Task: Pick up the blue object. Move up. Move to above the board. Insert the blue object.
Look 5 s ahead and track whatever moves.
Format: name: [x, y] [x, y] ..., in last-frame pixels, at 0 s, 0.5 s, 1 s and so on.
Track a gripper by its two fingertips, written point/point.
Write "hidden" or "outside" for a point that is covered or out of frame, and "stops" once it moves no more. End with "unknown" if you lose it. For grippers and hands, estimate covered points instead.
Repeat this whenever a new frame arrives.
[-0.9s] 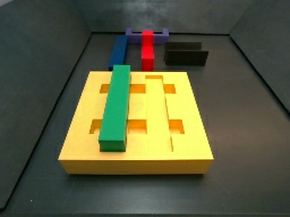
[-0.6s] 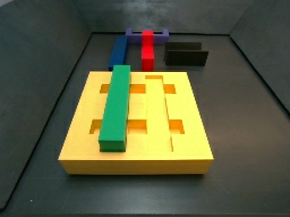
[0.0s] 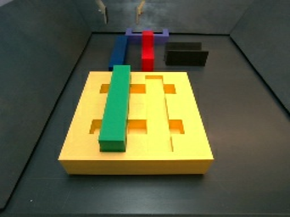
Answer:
blue rectangular bar: [118, 53] [118, 53] [118, 53] [118, 53] [118, 53] [116, 53] [114, 53] [112, 42] [110, 26] [108, 12] hidden
robot gripper: [106, 24]/[137, 24] [106, 39]/[136, 39] [107, 48]/[136, 48] [105, 53]/[132, 53] [104, 57]/[131, 57] [109, 56]/[123, 56] [108, 55]/[122, 55] [106, 43]/[121, 43] [103, 24]/[119, 24] [101, 8]/[117, 8] outside

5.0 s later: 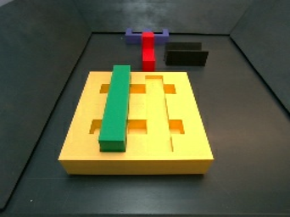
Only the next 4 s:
blue rectangular bar: hidden hidden hidden [139, 6] [160, 32] [168, 60] [166, 77] [163, 91] [160, 105]
robot gripper: outside outside outside outside [141, 30]/[176, 30] [146, 53]/[178, 53] [147, 71]/[176, 71] [146, 87]/[173, 87] [146, 102]/[170, 102]

